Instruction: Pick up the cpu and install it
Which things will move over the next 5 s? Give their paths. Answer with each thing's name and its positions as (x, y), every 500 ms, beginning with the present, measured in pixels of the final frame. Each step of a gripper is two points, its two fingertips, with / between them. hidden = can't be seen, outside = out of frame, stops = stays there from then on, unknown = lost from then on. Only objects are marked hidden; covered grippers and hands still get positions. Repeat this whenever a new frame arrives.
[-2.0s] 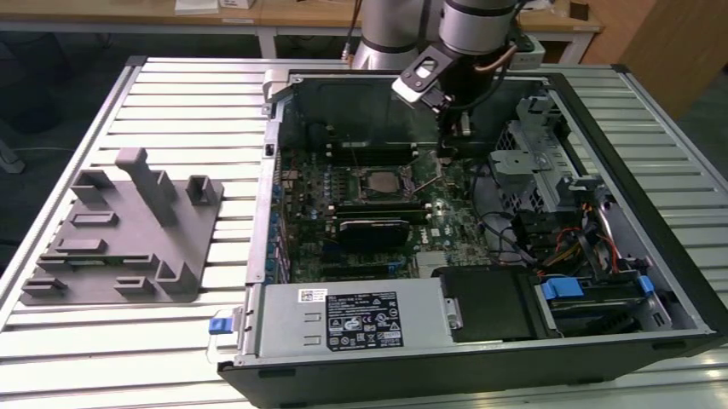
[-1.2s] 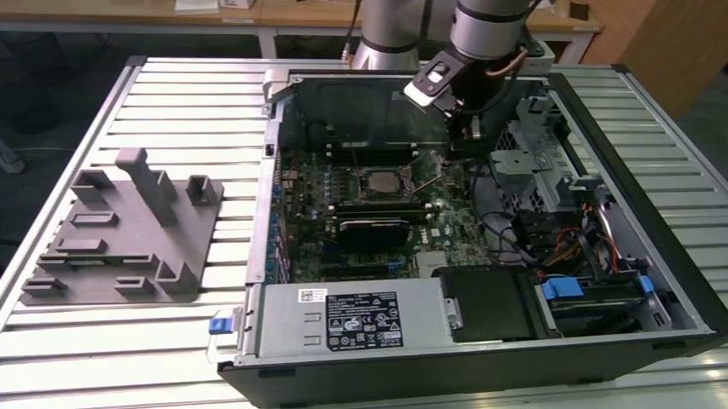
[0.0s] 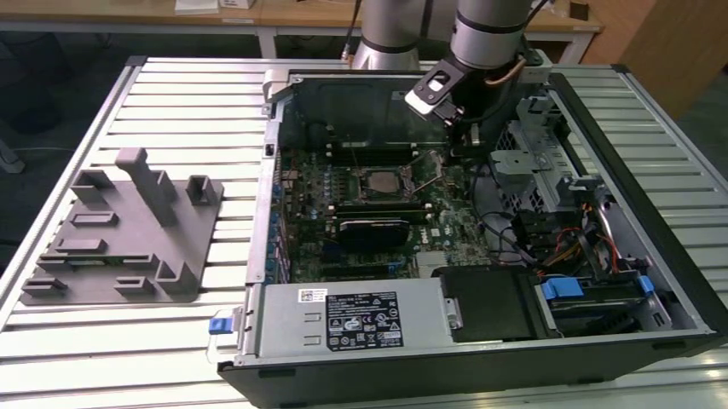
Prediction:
metal CPU socket lever: (427, 184) (425, 183) (424, 182) (422, 181) (417, 178) (411, 175) (405, 173) (400, 173) (396, 175) (393, 178) (391, 180)
gripper: (452, 172)/(452, 171) (452, 172)/(452, 171) (446, 172)/(446, 171) (439, 171)/(439, 171) (433, 171)/(433, 170) (427, 170)/(427, 170) (421, 170)/(421, 169) (416, 169)/(416, 169) (410, 168)/(410, 168) (406, 168)/(406, 168) (403, 168)/(403, 168)

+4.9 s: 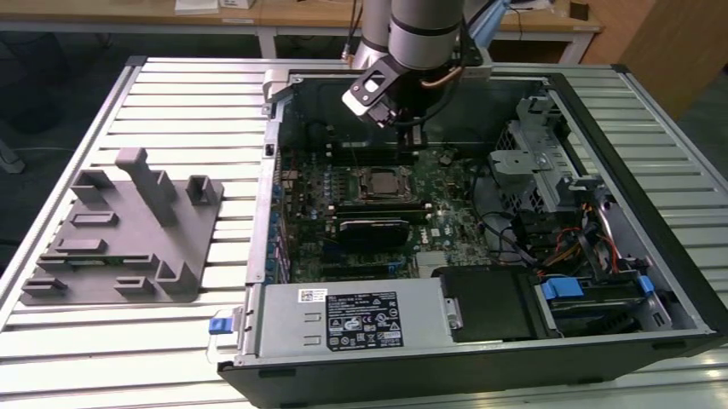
gripper: (404, 168)/(404, 168) (399, 168)/(399, 168) (395, 168)/(394, 168) (389, 168)/(389, 168) stops

